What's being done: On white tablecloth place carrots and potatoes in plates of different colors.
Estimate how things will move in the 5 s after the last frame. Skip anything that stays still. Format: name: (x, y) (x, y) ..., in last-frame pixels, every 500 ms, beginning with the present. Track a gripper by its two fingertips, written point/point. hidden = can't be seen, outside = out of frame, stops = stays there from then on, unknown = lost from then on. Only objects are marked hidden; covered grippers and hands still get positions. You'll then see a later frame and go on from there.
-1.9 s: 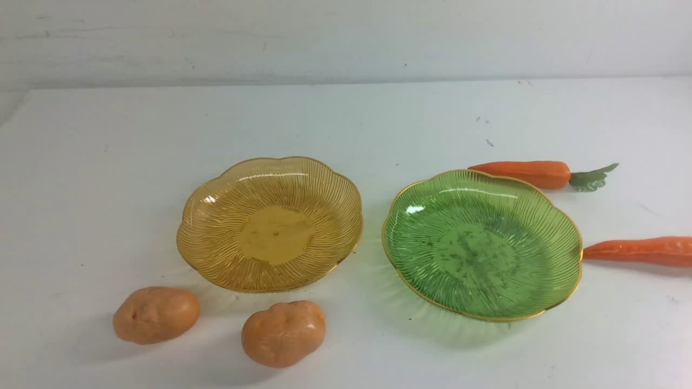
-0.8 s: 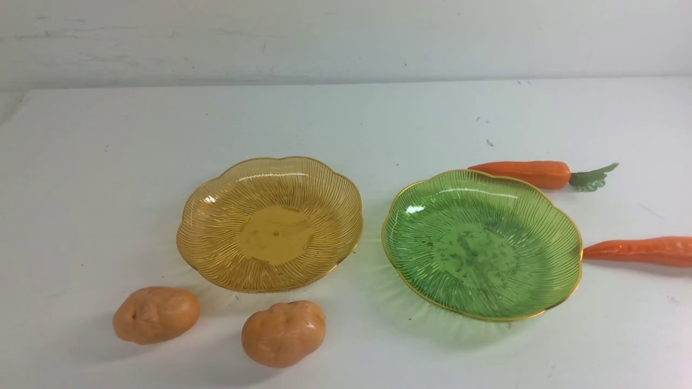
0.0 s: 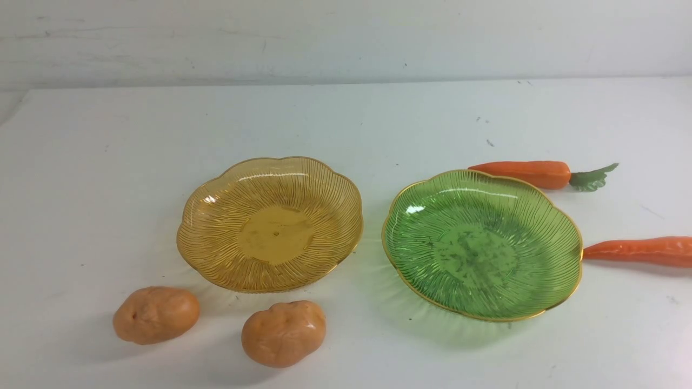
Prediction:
orange carrot with green leaves: (660, 251) (660, 251) (660, 251) (660, 251) (655, 252) (655, 237) (577, 191) (479, 240) (466, 260) stops
robot's left gripper: outside outside (90, 385)/(91, 385) (100, 384)/(100, 384) outside outside (106, 386)/(106, 386) (103, 338)/(103, 338) (157, 318)/(157, 318) (166, 335)/(167, 334) (171, 354)/(172, 354)
robot's right gripper: outside outside outside (654, 253)/outside (660, 276)/(682, 240) (665, 272)/(677, 252) (614, 202)/(638, 186) (475, 240)/(497, 218) (492, 184)/(524, 160) (556, 150)/(567, 143) (523, 180)/(557, 156)

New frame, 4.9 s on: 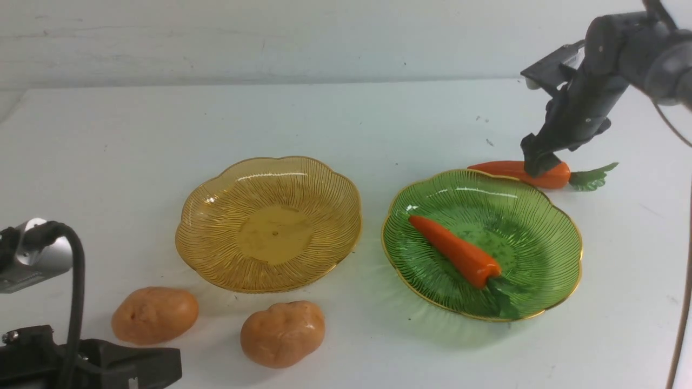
orange carrot with green leaves: (543, 175) (537, 177) (590, 75) (527, 200) (500, 240) (494, 247) stops
oval brown potato: (156, 314) (156, 314) (156, 314) (156, 314) (156, 314) (156, 314) (156, 314) (156, 314) (146, 325) (166, 277) (208, 206)
robot's left gripper: (171, 352)/(171, 352) (172, 356)/(172, 356) (169, 357)/(170, 357) (169, 364)/(172, 364) (61, 305)/(101, 299) (63, 346)/(119, 339) (108, 288)/(151, 315) (128, 291)/(156, 328) (123, 317)/(144, 340) (127, 216)/(164, 218) (207, 202)/(248, 205)
robot's right gripper: (528, 171)/(563, 146) (522, 193)/(546, 173) (573, 86)/(601, 74) (508, 220)/(535, 212) (485, 240)/(532, 227) (522, 186)/(528, 184) (529, 176)/(529, 176) (527, 176)/(527, 176) (524, 176)/(524, 176) (517, 176)/(517, 176) (516, 176)/(516, 176)

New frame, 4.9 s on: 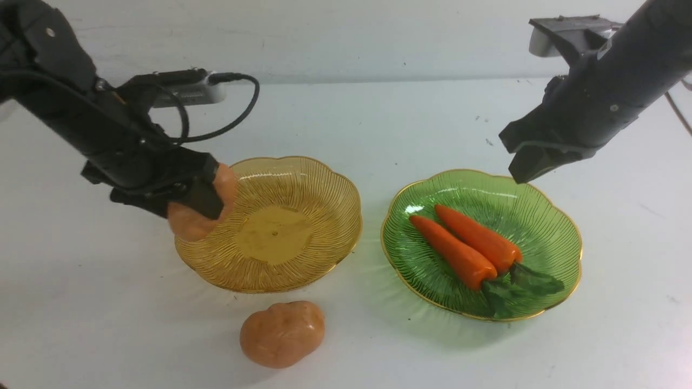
oval brown potato: (202, 202) (231, 220) (261, 237) hidden hidden hidden (268, 242) (268, 241) (270, 242) stops
lumpy brown potato: (283, 334) (283, 334) (283, 334) (283, 334) (283, 334) (283, 337) (297, 278) (260, 199) hidden (254, 209) (254, 209)
robot's left gripper: (215, 210)/(249, 210) (197, 171)/(245, 176) (202, 134)/(204, 134) (266, 272)/(266, 272) (267, 293)/(299, 319) (273, 323)/(312, 356) (283, 189)/(314, 208) (217, 152)/(257, 166) (223, 157)/(253, 165) (194, 39)/(194, 39) (192, 39)/(192, 39)
robot's right gripper: (516, 176)/(516, 176) (516, 176)/(516, 176) (521, 176)/(521, 176) (521, 176)/(521, 176) (520, 179)/(520, 179) (518, 179)/(518, 179) (517, 179)/(517, 179) (517, 179)/(517, 179) (548, 149)/(548, 149) outside outside

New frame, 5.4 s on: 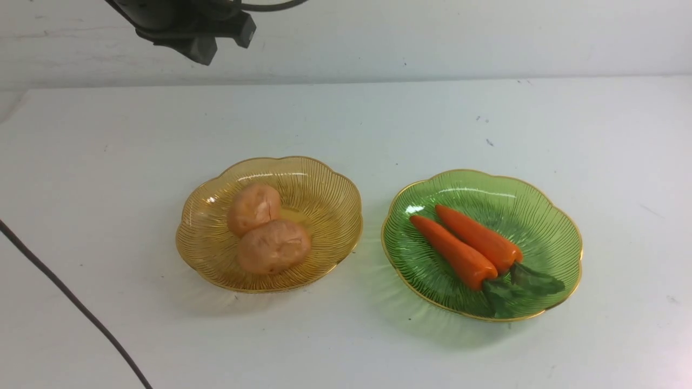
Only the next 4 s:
robot's left gripper: (192, 39)/(192, 39) (192, 36)/(192, 36) (139, 22)/(139, 22) (17, 98)/(17, 98) (6, 253)/(6, 253) (37, 348)/(37, 348) outside stops

